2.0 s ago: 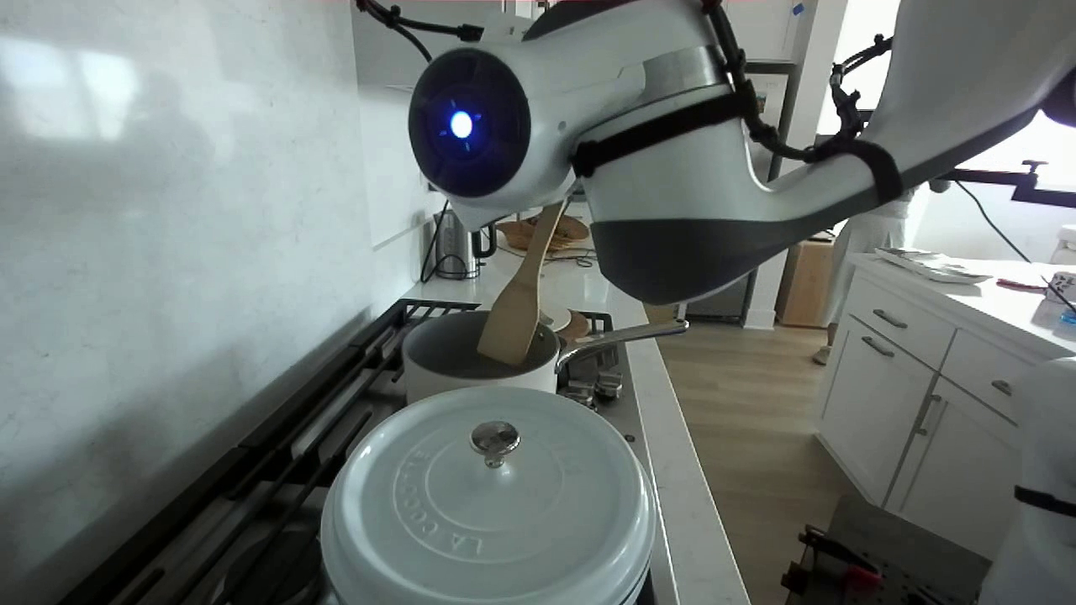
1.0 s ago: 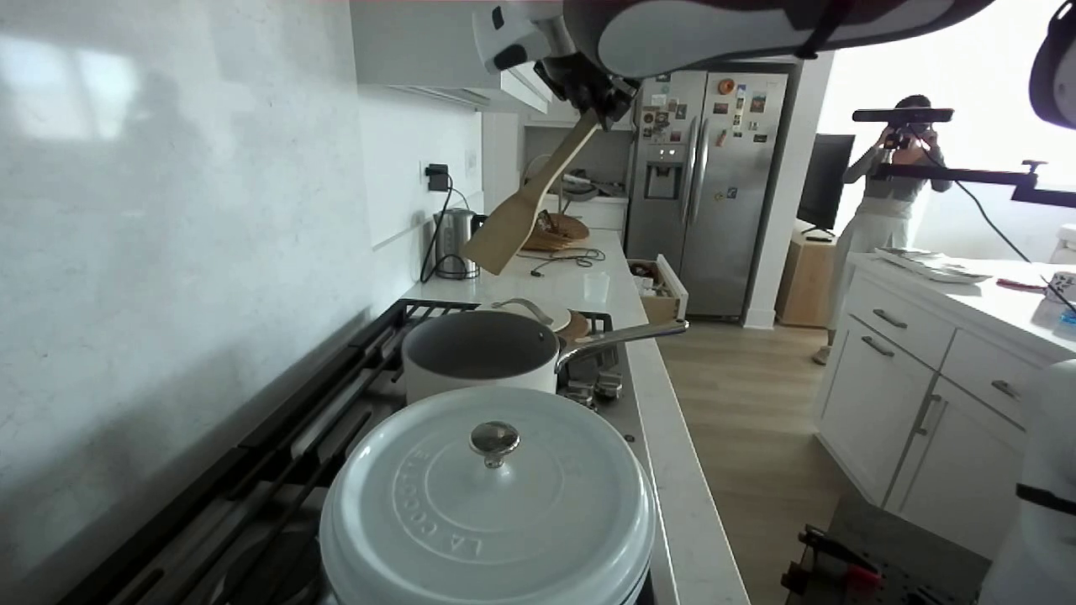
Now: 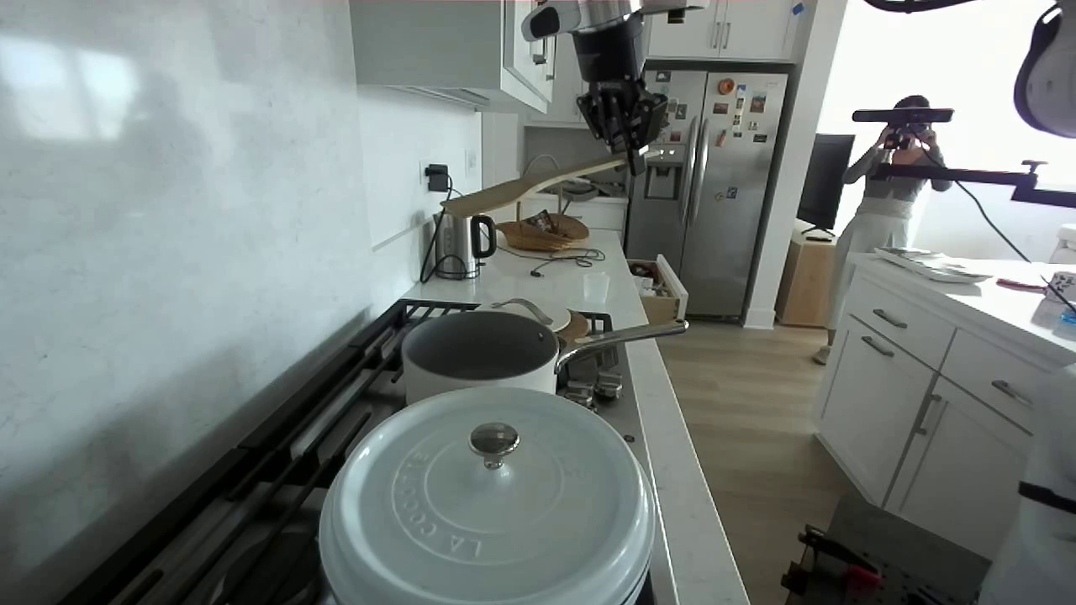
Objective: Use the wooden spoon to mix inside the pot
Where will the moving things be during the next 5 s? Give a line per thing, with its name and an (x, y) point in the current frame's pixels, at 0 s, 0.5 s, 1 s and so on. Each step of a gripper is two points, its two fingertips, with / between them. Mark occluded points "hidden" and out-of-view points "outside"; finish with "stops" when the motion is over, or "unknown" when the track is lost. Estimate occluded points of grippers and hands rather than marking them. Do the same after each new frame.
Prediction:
wooden spoon: (535, 185) (550, 185) (582, 185) (608, 184) (635, 183) (647, 183) (649, 185) (647, 195) (646, 210) (646, 224) (643, 240)
gripper: (621, 170)/(635, 173) (629, 179)/(639, 183) (652, 181)/(660, 184) (679, 186)/(684, 190) (703, 189)/(706, 192) (716, 185)/(718, 188) (715, 187)/(717, 190) (713, 200)/(715, 203) (711, 219)/(713, 221) (714, 230)/(717, 232) (699, 252)/(701, 255)

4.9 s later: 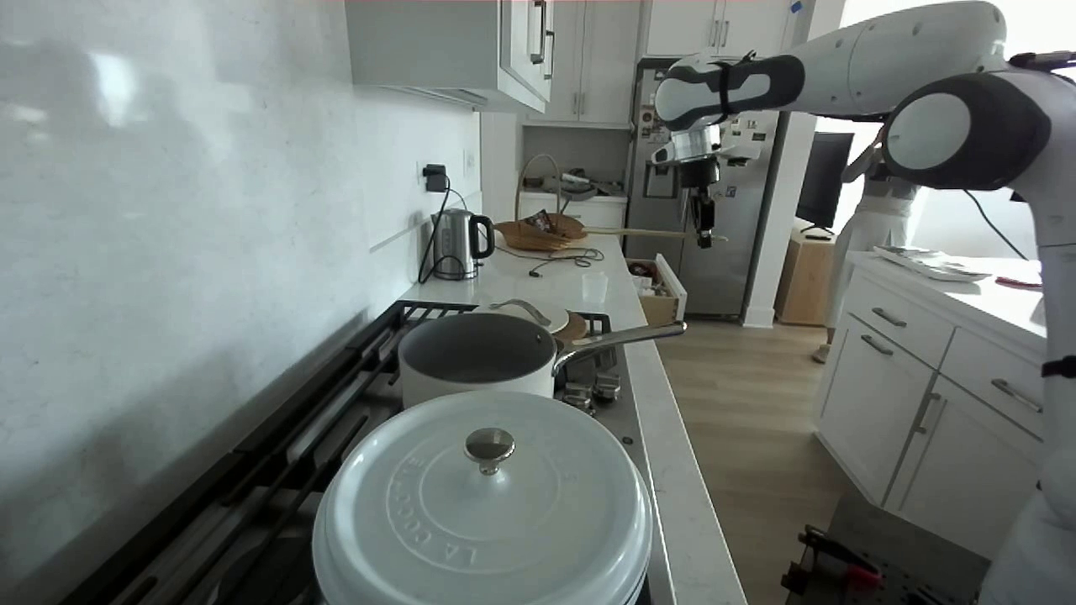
wooden spoon: (646, 234) (639, 258) (637, 276) (629, 291) (617, 304) (616, 311) (618, 317) stops
gripper: (703, 246)/(706, 248) (692, 270)/(695, 272) (691, 287)/(694, 290) (681, 305)/(684, 308) (668, 317)/(670, 321) (660, 328)/(662, 332) (658, 331)/(660, 335) (657, 329)/(661, 337) (656, 318)/(663, 332) (672, 283)/(680, 296) (705, 235)/(720, 242)

